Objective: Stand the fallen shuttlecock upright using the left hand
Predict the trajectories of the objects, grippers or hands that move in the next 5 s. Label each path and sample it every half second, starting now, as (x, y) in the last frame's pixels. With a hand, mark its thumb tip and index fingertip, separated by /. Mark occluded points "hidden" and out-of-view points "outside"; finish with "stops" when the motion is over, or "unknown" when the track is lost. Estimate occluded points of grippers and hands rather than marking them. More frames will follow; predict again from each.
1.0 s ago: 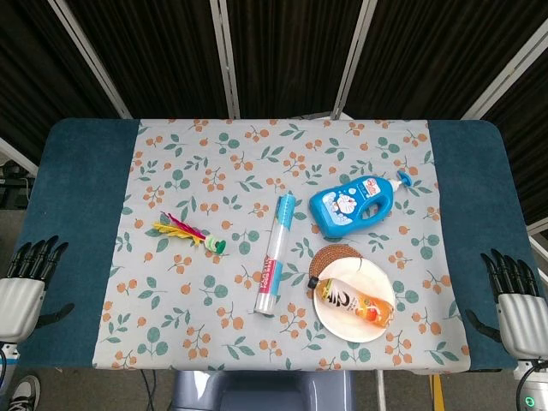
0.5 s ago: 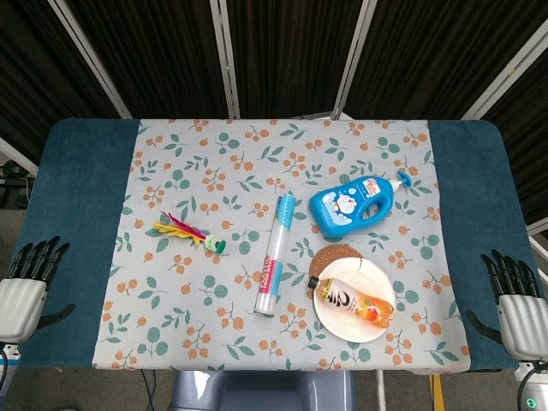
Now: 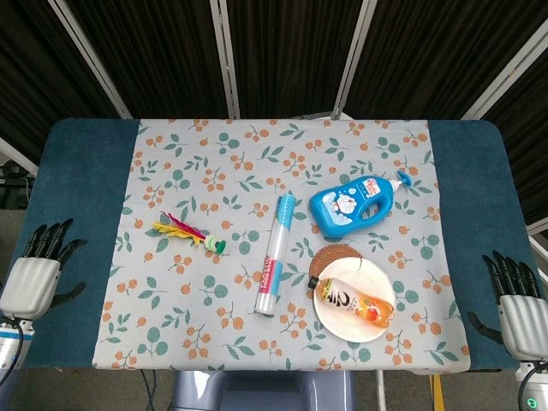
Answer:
colorful feather shuttlecock: (192, 234) (192, 234) (192, 234) (192, 234) (192, 234) (191, 234) (190, 235) (190, 233) (193, 225) (193, 213) (198, 220)
left robot hand: (84, 284)/(86, 242) (113, 245)/(114, 229) (138, 235)/(140, 224) (157, 234)/(158, 225) (160, 234)/(161, 226) (160, 234)/(161, 227) (158, 233)/(160, 227) (160, 229)/(161, 224) (169, 218)/(170, 213) (182, 211)/(183, 205) (184, 215)/(186, 210)

